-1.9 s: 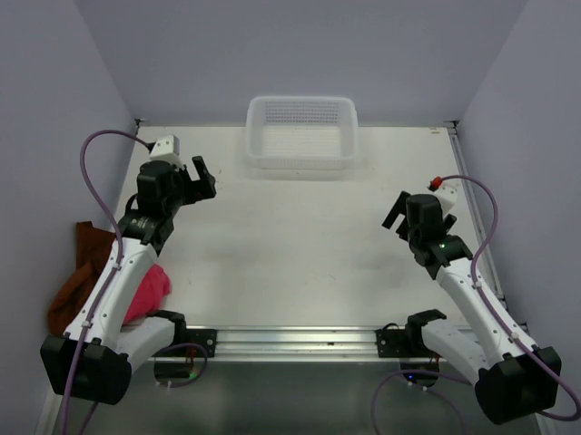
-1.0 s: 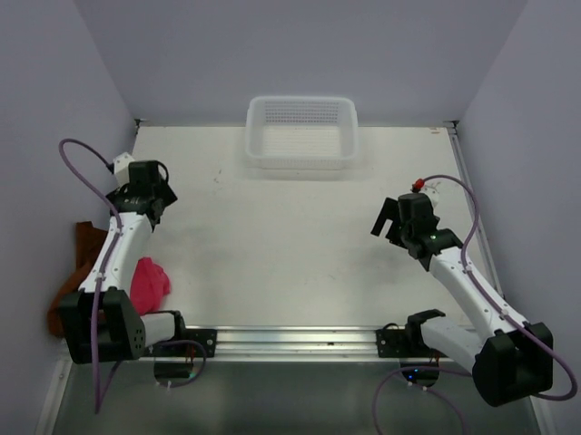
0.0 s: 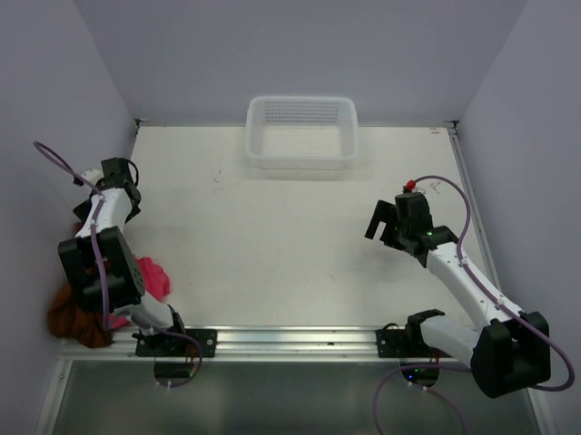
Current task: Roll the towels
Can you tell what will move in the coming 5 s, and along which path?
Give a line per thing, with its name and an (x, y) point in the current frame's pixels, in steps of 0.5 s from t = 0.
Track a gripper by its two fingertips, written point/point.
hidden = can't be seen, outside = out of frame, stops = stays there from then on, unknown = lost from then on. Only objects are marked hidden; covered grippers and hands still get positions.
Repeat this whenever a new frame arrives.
brown towel: (86, 286) (86, 286) (84, 285) (71, 238) (73, 218) (69, 175) (106, 149) (220, 203) (243, 223) stops
robot's left gripper: (97, 239)/(119, 222) (100, 248)/(115, 238) (92, 229)/(92, 229) (17, 159)/(17, 159) outside outside (41, 0)/(41, 0) (286, 147)/(286, 147) (330, 202)/(353, 207) (277, 189)/(307, 198) (217, 188)/(252, 194)
robot's right gripper: (368, 232)/(397, 242) (366, 234)/(396, 244) (367, 234)/(396, 244) (370, 232)/(399, 242) (371, 232)/(400, 243) (370, 235)/(400, 245) (372, 235)/(401, 245) (372, 236)/(402, 246) (387, 232)/(417, 245) (361, 228)/(383, 241) (338, 204)/(347, 213)

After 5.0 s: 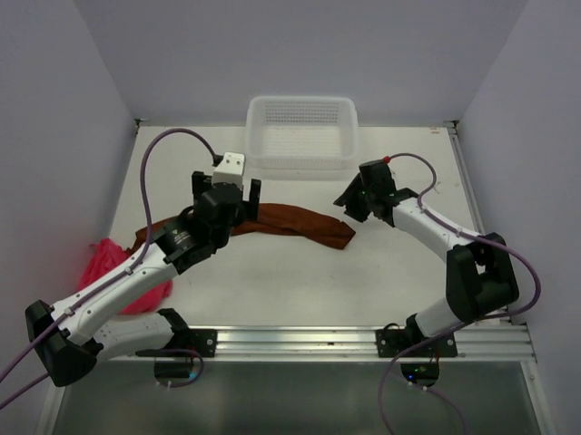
brown towel: (243, 224) (243, 224) (243, 224) (255, 223) (274, 222) (310, 229) (315, 229) stops
robot's left gripper: (214, 189)/(250, 194) (200, 201)/(236, 205) (200, 200)/(236, 205) (200, 200)/(236, 205) (199, 200)/(235, 205) (203, 201)/(239, 207) (214, 217)/(245, 216) (209, 216)/(233, 209) (214, 233)/(224, 230) (215, 238)/(215, 238) (209, 247)/(222, 242)
robot's right gripper: (336, 203)/(346, 212) (339, 219)/(351, 228) (338, 220)/(349, 228) (344, 226)/(344, 226) (370, 189)/(370, 189) (430, 192)/(430, 192) (436, 194)/(436, 194) (423, 206)/(423, 207) (418, 208)/(419, 208) (416, 211)/(416, 211) (414, 211)/(414, 212)

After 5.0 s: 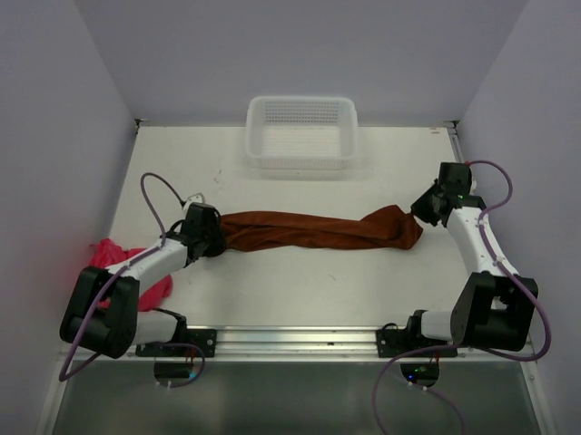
brown towel: (315, 230) (314, 231) (312, 233) (311, 234) (311, 234) (311, 234) (311, 234) (308, 233) (304, 233) (294, 215) (303, 176)
robot's left gripper: (209, 247)/(222, 242) (220, 248)/(220, 248) (226, 259)/(226, 259) (229, 273)/(242, 269) (219, 224)/(241, 218) (210, 226)/(221, 221) (215, 227)/(222, 224) (222, 225)/(223, 224) (227, 204)/(227, 204) (217, 170)/(217, 170) (175, 118)/(175, 118)
robot's right gripper: (414, 211)/(414, 212) (414, 211)/(415, 211) (414, 211)/(415, 211) (413, 211)/(413, 212) (413, 211)/(413, 211) (413, 212)/(413, 212) (413, 212)/(413, 212) (413, 214)/(413, 214) (413, 213)/(413, 213) (425, 187)/(425, 187) (451, 130)/(451, 130)

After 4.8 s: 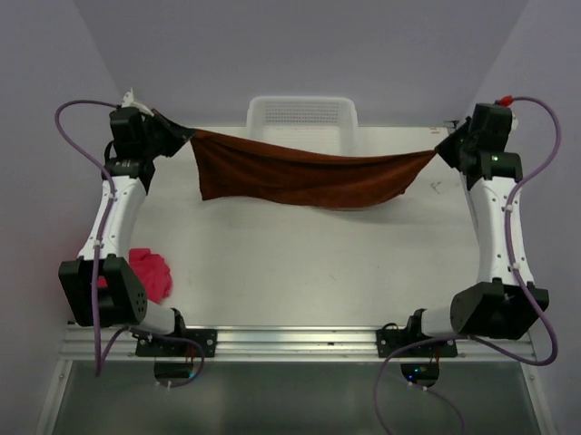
brown towel: (301, 176) (307, 176) (307, 209) (307, 229) (307, 224) (307, 219) (307, 218) stops
robot's left gripper: (193, 131)/(193, 131) (185, 174)/(185, 174) (202, 235)/(202, 235) (200, 250)/(200, 250) (188, 235)/(188, 235) (187, 215)/(187, 215) (190, 204)/(190, 204) (193, 194)/(193, 194) (198, 190)/(198, 190) (194, 190)/(199, 183) (193, 188)/(198, 180)
robot's right gripper: (440, 148)/(440, 149) (433, 178)/(433, 178) (428, 227)/(428, 228) (427, 254)/(427, 254) (430, 241)/(430, 241) (426, 223)/(426, 223) (425, 211)/(425, 212) (424, 207)/(424, 207) (423, 204)/(423, 205) (416, 194)/(428, 211) (419, 193)/(431, 209)

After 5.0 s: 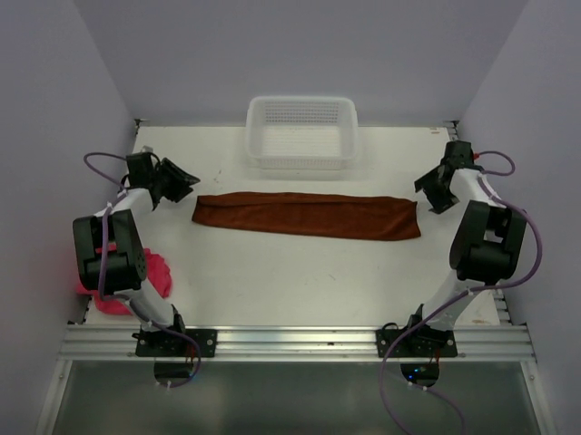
robot's left gripper: (193, 188)/(198, 180) (195, 196)/(202, 190) (200, 204)/(205, 200) (200, 200)/(205, 197) (202, 197)/(205, 195) (204, 191)/(205, 190) (209, 187)/(209, 187) (204, 187)/(204, 187) (205, 191)/(205, 191) (205, 192)/(205, 192) (204, 186)/(204, 186)
robot's right gripper: (419, 192)/(431, 209) (420, 193)/(430, 206) (418, 194)/(428, 206) (418, 193)/(427, 205) (417, 195)/(425, 205) (417, 195)/(424, 205) (416, 197)/(423, 207) stops

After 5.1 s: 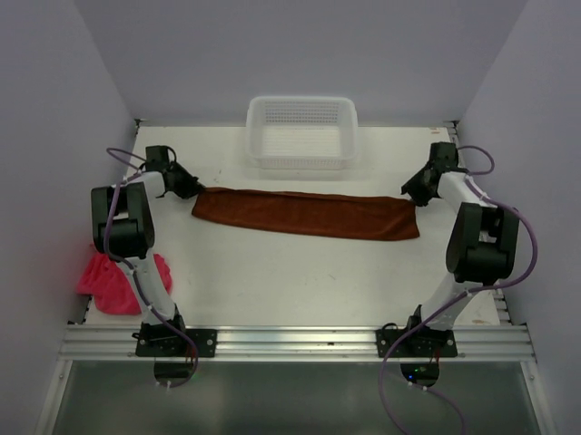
robot's left gripper: (205, 188)/(205, 188) (205, 188)/(205, 188) (205, 185)/(205, 185) (205, 184)/(205, 184) (204, 186)/(206, 183) (200, 187)/(206, 179) (184, 163)/(201, 151) (229, 183)/(250, 179) (237, 189)/(259, 187) stops
robot's right gripper: (403, 194)/(409, 200) (303, 182)/(306, 182) (278, 186)/(280, 186) (269, 196)/(271, 196) (269, 190)/(272, 190) (271, 189)/(275, 188) (321, 160)/(335, 161) (414, 213)/(426, 222) (409, 225)/(422, 234) (410, 222)/(421, 228) (411, 223)/(414, 225)

